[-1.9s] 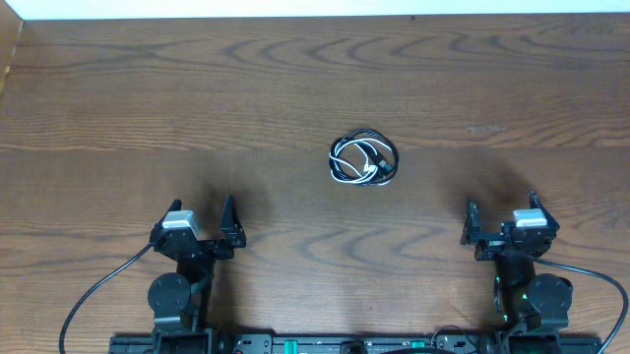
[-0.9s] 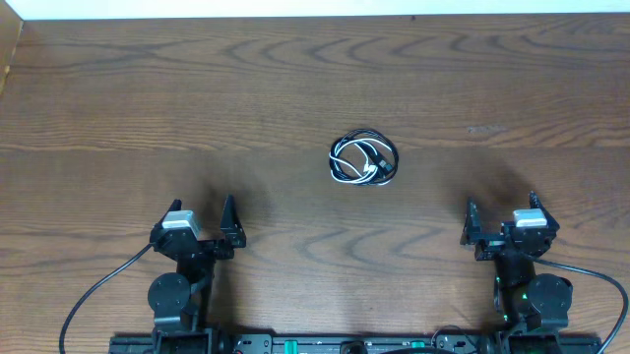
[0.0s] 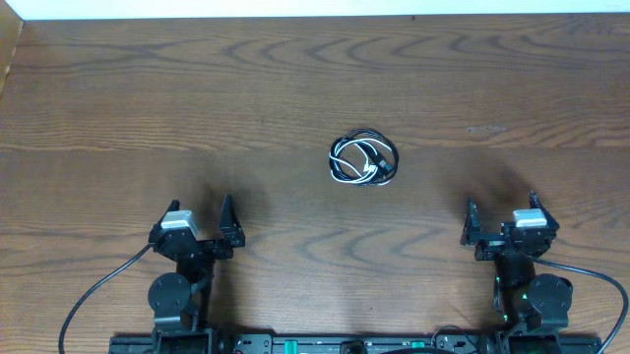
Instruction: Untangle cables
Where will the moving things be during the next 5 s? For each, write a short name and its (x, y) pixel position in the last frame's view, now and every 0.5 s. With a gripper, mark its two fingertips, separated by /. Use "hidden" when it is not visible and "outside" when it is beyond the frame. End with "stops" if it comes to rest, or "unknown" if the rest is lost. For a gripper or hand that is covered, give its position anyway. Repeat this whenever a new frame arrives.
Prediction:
black cable: (364, 156) (364, 156) (364, 156) (364, 156) (364, 156) (367, 153) (371, 148) (374, 144) (385, 150) (400, 164) (402, 160)
white cable: (358, 162) (358, 162) (358, 162) (358, 162) (358, 162) (362, 159) (369, 155) (375, 150) (385, 156) (398, 168) (398, 164)
robot's left gripper: (180, 203)/(229, 198) (196, 183)/(244, 185) (236, 132)/(284, 140) (306, 118)/(348, 127) (336, 142)/(362, 143) (336, 161)/(356, 157) (340, 160)/(343, 159) (357, 141)/(358, 140) (393, 139)/(395, 139) (399, 148)/(400, 148) (367, 162)/(368, 162)
robot's right gripper: (469, 199)/(526, 195) (457, 201)/(513, 189) (450, 171)/(503, 156) (434, 156)/(480, 143) (435, 159)/(470, 150) (435, 162)/(468, 155) (435, 165)/(467, 158) (431, 161)/(461, 158) (403, 153)/(428, 151) (392, 149)/(413, 152) (423, 170)/(442, 176)

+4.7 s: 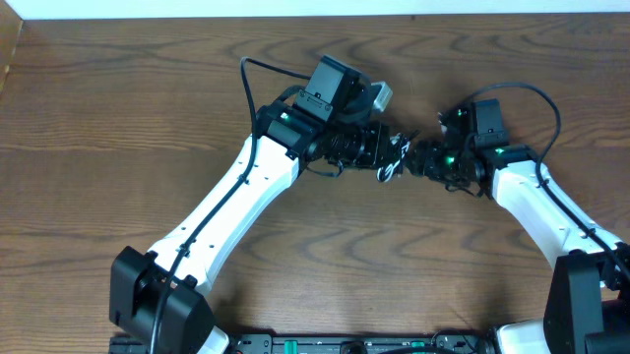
black cable: (396, 155) (406, 162) (416, 169) (403, 193) (354, 232) (350, 235) (355, 232) (362, 227) (364, 183) (366, 167) (368, 161)
white cable: (393, 160) (402, 166) (411, 172) (397, 191) (351, 223) (349, 224) (352, 224) (356, 223) (363, 185) (366, 170) (368, 163)
robot's left gripper: (396, 157)/(397, 157) (361, 161)/(363, 161) (387, 144)/(388, 144) (383, 167)/(389, 169) (330, 176)/(360, 187) (322, 192)/(342, 204) (342, 196)/(356, 207) (345, 201)/(349, 204) (342, 177)/(344, 177) (351, 148)/(353, 149) (349, 147)/(351, 146)
robot's right gripper: (407, 161)/(429, 168) (415, 168)/(437, 175) (444, 153)/(467, 164) (456, 156)/(480, 167) (456, 156)/(480, 168) (454, 159)/(481, 170) (454, 160)/(481, 171) (454, 160)/(481, 171) (443, 156)/(462, 164) (404, 154)/(415, 155) (392, 165)/(392, 165)

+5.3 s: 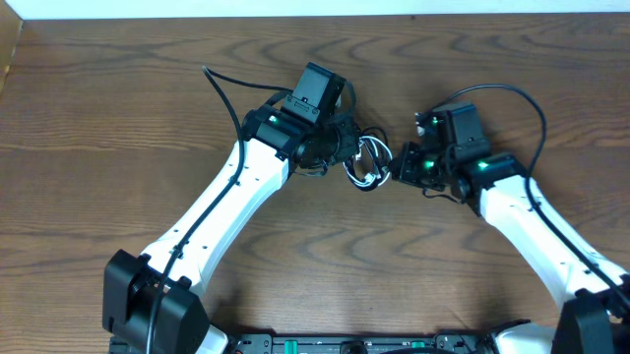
black cable: (368, 158) (366, 155) (368, 141) (356, 142) (343, 143) (336, 144) (353, 144) (370, 144) (384, 145) (386, 148) (389, 152)
white cable: (368, 160) (363, 160) (368, 141) (359, 141) (350, 141) (345, 142) (359, 147) (374, 151) (384, 155) (380, 156) (386, 160)
robot's left gripper: (349, 147)/(351, 147) (367, 145)/(369, 145) (379, 129)/(380, 128) (337, 125)/(338, 124) (329, 137)/(330, 135) (330, 139)/(331, 137) (316, 135)/(319, 134) (318, 137)/(324, 137) (326, 143)/(343, 143) (331, 139)/(359, 138) (358, 146)/(381, 147)
robot's right gripper: (388, 165)/(388, 165) (367, 162)/(367, 162) (367, 141)/(374, 144) (370, 144)/(381, 145) (341, 157)/(357, 151) (338, 162)/(342, 160) (365, 150)/(365, 150) (394, 157)/(394, 157) (395, 120)/(395, 120) (398, 124)/(398, 124) (395, 135)/(395, 135)

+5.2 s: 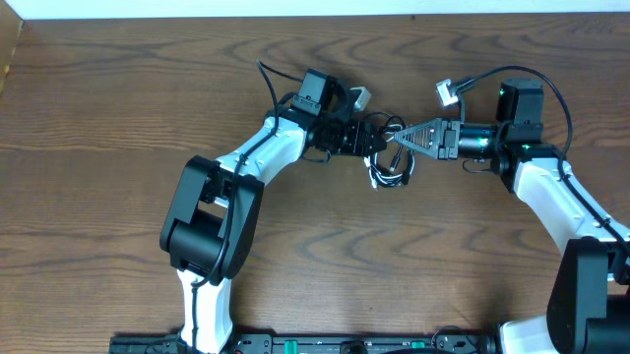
black cable: (390, 153) (389, 150) (387, 145) (384, 140) (385, 152) (386, 166) (388, 179) (388, 180) (389, 178) (375, 167) (360, 155)
white cable: (388, 161) (382, 155) (374, 144) (365, 133) (370, 146) (376, 161) (382, 175) (382, 176) (384, 174) (373, 162) (361, 149)
robot's left gripper: (367, 143)/(386, 145) (376, 145)/(381, 145) (351, 139)/(352, 139) (331, 109)/(332, 110) (307, 140)/(309, 140) (304, 158)/(331, 159) (349, 156)/(369, 158) (357, 163)/(378, 161) (369, 165)/(370, 165) (362, 129)/(364, 129) (351, 135)/(352, 135)
robot's right gripper: (396, 136)/(396, 136) (396, 136)/(396, 136) (421, 165)/(421, 165) (455, 180)/(455, 180) (453, 182)/(453, 182) (451, 185)/(451, 185) (451, 185)/(451, 185) (451, 185)/(451, 185) (451, 184)/(451, 184) (459, 181)/(473, 186) (423, 136)/(443, 138)

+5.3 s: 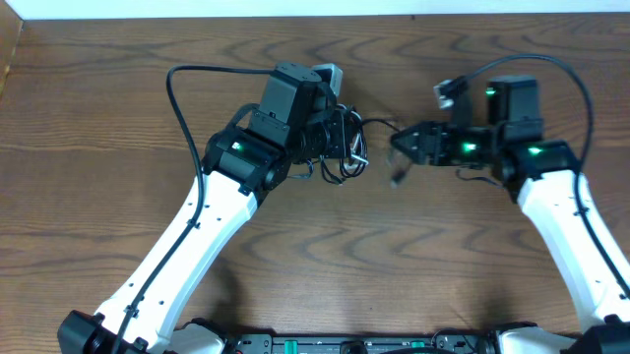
black cable: (350, 148) (347, 127) (348, 115) (342, 118) (318, 123) (295, 128) (313, 149) (359, 181) (376, 197) stops
white cable: (353, 141) (347, 130) (344, 123) (334, 122) (310, 118) (285, 115) (302, 132) (346, 164) (368, 175) stops
robot's left gripper: (352, 127)/(354, 127) (338, 105)/(340, 104) (342, 87)/(343, 86) (346, 86)/(348, 85) (255, 50)/(256, 48) (254, 83)/(255, 82) (355, 71)/(356, 71) (348, 118)/(376, 121) (331, 127)/(361, 133) (355, 131)/(382, 137) (368, 138)/(394, 137)
robot's right gripper: (387, 140)/(404, 141) (367, 145)/(383, 149) (360, 134)/(376, 140) (348, 131)/(363, 139) (430, 172)/(438, 175) (450, 168)/(457, 171) (433, 129)/(453, 125) (462, 136)/(488, 138) (454, 139)/(480, 144) (453, 142)/(480, 147) (457, 147)/(485, 153)

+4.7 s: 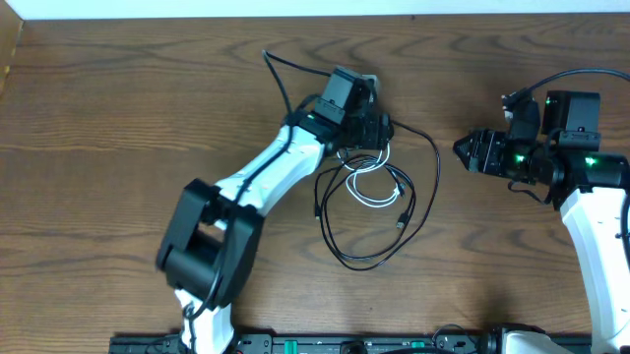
white cable: (370, 176) (371, 176) (361, 166) (319, 142) (297, 136) (289, 125) (329, 100) (317, 113) (323, 107) (327, 104) (314, 113)
robot's left gripper: (366, 128)/(393, 130) (380, 140)/(392, 140) (387, 91)/(388, 91) (349, 38)/(350, 38) outside outside outside outside stops
robot's right gripper: (455, 146)/(483, 152) (457, 147)/(485, 153) (457, 147)/(486, 153) (451, 142)/(478, 148) (427, 129)/(444, 124) (412, 128)/(420, 108) (346, 137)/(356, 112) (303, 114)/(316, 92) (316, 118)/(323, 98) (300, 124)/(306, 104) (291, 105)/(293, 101)

